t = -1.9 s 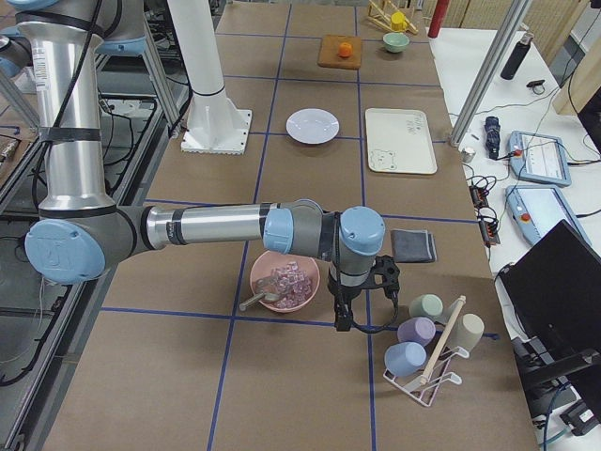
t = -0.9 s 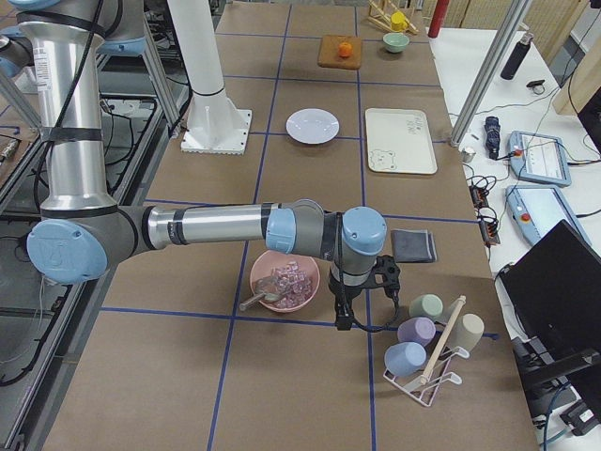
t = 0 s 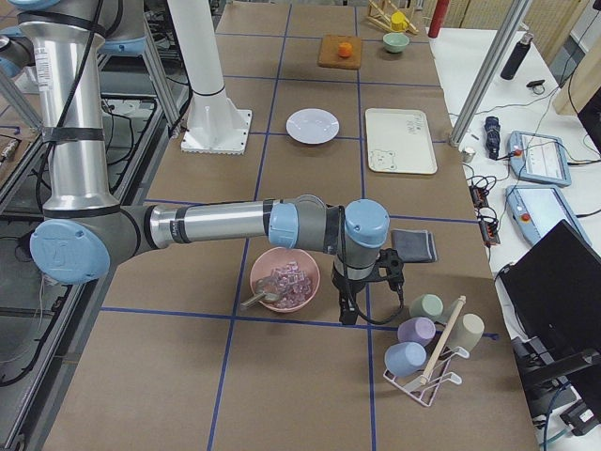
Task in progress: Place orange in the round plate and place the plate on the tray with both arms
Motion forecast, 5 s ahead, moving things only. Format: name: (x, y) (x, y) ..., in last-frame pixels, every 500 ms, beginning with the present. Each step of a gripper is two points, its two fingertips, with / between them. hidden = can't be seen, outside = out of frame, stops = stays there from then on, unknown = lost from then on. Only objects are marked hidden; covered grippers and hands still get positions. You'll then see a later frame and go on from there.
orange fruit: (345, 50) (345, 50) (345, 50) (345, 50) (345, 50) (345, 52) (344, 64) (328, 90) (315, 114) (312, 126) (313, 128)
robot's left gripper: outside/(342, 7) (344, 28)/(343, 36) (343, 40)/(343, 50) (343, 43)/(343, 52) (344, 46)/(344, 55) (346, 48)/(346, 55) (348, 57)/(350, 65) (330, 90)/(334, 99) (314, 118)/(318, 128) (313, 124)/(318, 134) (314, 114)/(318, 125)
robot's right gripper: (340, 285)/(344, 319) (342, 280)/(348, 312) (343, 278)/(349, 311) (344, 277)/(350, 310) (344, 277)/(350, 310) (345, 274)/(351, 307) (344, 274)/(350, 307) (343, 274)/(348, 306) (344, 267)/(349, 300) (348, 256)/(352, 288) (358, 218)/(361, 248)

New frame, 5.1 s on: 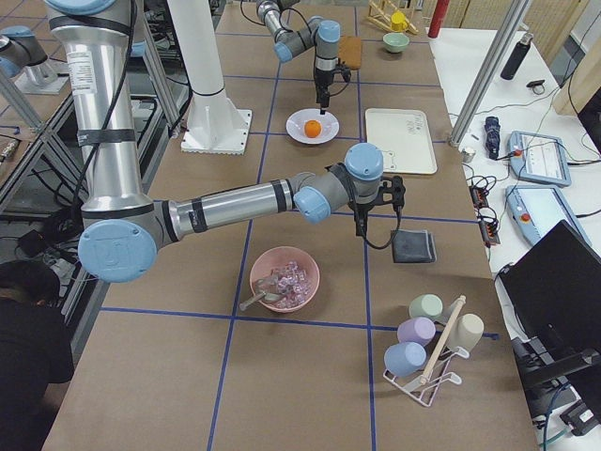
orange fruit: (313, 129) (313, 129) (313, 129) (313, 129) (313, 128) (314, 127) (315, 126) (318, 122) (324, 115) (335, 108) (370, 104)
round white plate: (313, 126) (313, 126) (313, 126) (313, 126) (313, 126) (314, 125) (314, 124) (316, 121) (321, 115) (330, 109) (365, 104)
robot's left gripper: (319, 107)/(322, 117) (348, 73)/(353, 82) (366, 37)/(371, 45) (369, 24)/(373, 33) (369, 19)/(373, 28) stops
robot's right gripper: (359, 203)/(360, 232) (354, 157)/(350, 182) (336, 135)/(331, 157) (325, 127)/(319, 149) (318, 130)/(313, 151) (314, 126)/(309, 147) (313, 124)/(307, 145) (313, 126)/(310, 139) (314, 126)/(313, 131) (325, 114)/(324, 115) (355, 108)/(355, 110)

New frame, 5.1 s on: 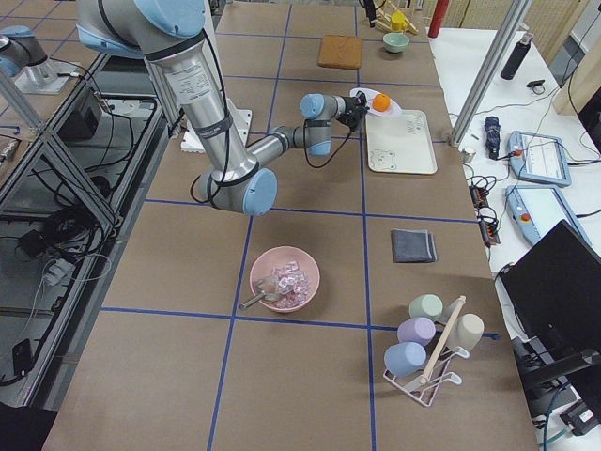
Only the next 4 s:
orange fruit: (380, 102) (404, 120) (406, 126) (405, 131) stops
round white plate: (376, 102) (399, 120) (400, 127) (398, 134) stops
robot's left gripper: (366, 18)/(370, 28) (366, 18)/(370, 28) (366, 18)/(370, 28) (366, 19)/(370, 29) (364, 15)/(368, 25) outside/(350, 8) outside outside outside
robot's right gripper: (368, 109)/(367, 110) (393, 123)/(393, 124) (394, 131)/(392, 134) (388, 138)/(382, 154) (385, 169)/(381, 190) (362, 248)/(369, 276) (335, 283)/(339, 315) (324, 290)/(323, 324) (325, 289)/(324, 323)

